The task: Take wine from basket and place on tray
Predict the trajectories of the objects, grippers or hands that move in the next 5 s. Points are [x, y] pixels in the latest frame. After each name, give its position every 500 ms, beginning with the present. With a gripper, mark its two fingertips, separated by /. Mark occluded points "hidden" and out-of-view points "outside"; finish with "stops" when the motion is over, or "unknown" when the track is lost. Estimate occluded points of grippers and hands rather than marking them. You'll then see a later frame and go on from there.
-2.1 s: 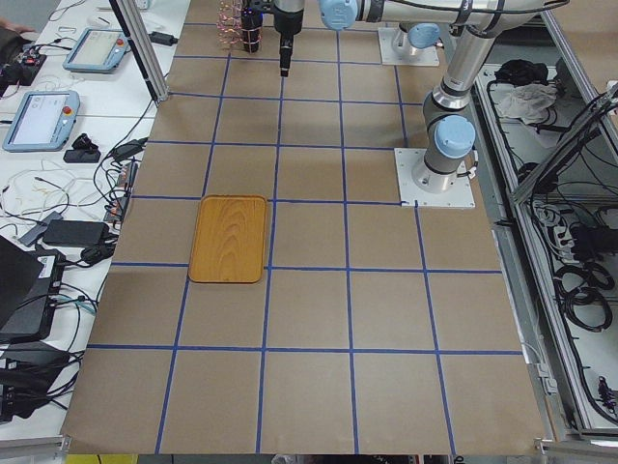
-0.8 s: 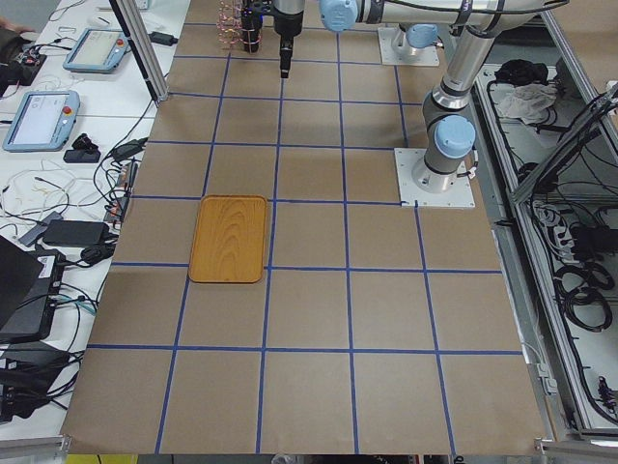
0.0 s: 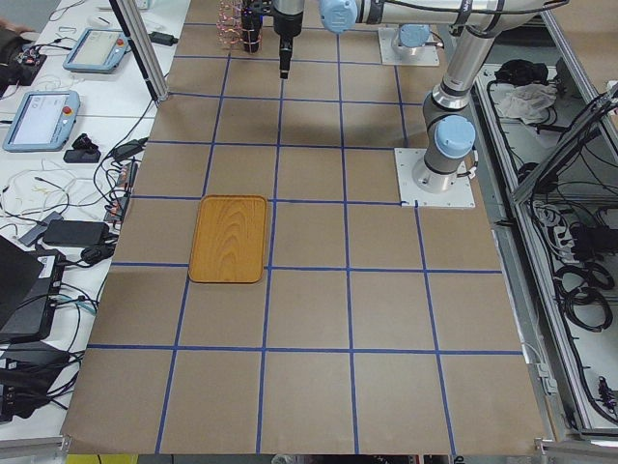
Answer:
dark wine bottle: hidden hidden hidden hidden hidden hidden hidden hidden [306, 102] [306, 109] [306, 116]
robot's left gripper: [284, 78]/[286, 59] [284, 79]/[286, 60] [285, 79]/[286, 60] [284, 79]/[286, 60] [284, 79]/[285, 60] [284, 81]/[284, 62] [279, 95]/[277, 75] [275, 111]/[273, 91] [274, 132]/[274, 110] stops
robot's right gripper: outside outside outside outside outside outside [293, 8]/[294, 2] [297, 52]/[299, 47] [308, 82]/[311, 76] [305, 94]/[308, 88] [308, 94]/[311, 88]

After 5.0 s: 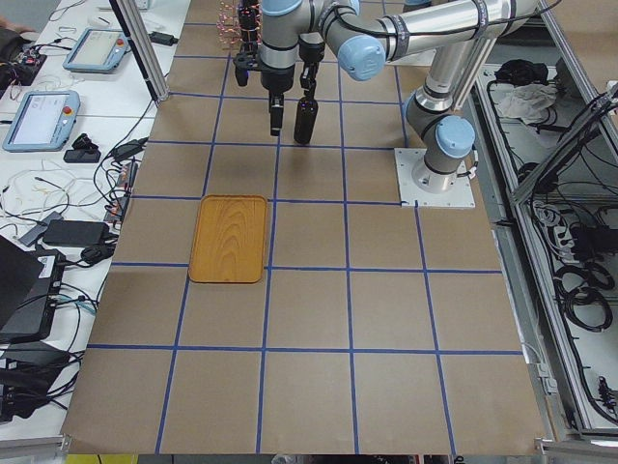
robot's left gripper: [275, 135]/[274, 113] [275, 134]/[274, 112] [275, 134]/[275, 111] [279, 135]/[278, 112] [280, 133]/[280, 110] [282, 104]/[282, 82] [298, 90]/[299, 71] [304, 97]/[305, 79] [307, 103]/[307, 85] [309, 105]/[309, 88] [309, 104]/[309, 90]
robot's right gripper: [308, 94]/[311, 88] [310, 94]/[312, 88] [308, 95]/[313, 88] [307, 86]/[312, 76] [292, 38]/[294, 27] outside outside outside outside stops

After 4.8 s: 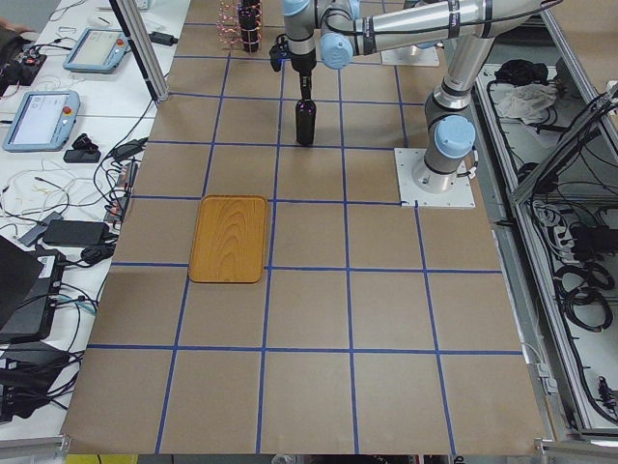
dark wine bottle: [305, 117] [304, 117] [303, 116] [285, 122] [264, 135] [239, 181] [229, 208] [224, 216] [219, 218] stops
robot's left gripper: [309, 105]/[309, 89] [309, 101]/[309, 95] [307, 99]/[306, 93] [290, 95]/[291, 88] [263, 121]/[265, 113] [240, 164]/[242, 156] [232, 193]/[233, 184] [228, 202]/[230, 193] [225, 205]/[227, 195] [228, 188]/[232, 163] [246, 127]/[248, 104]

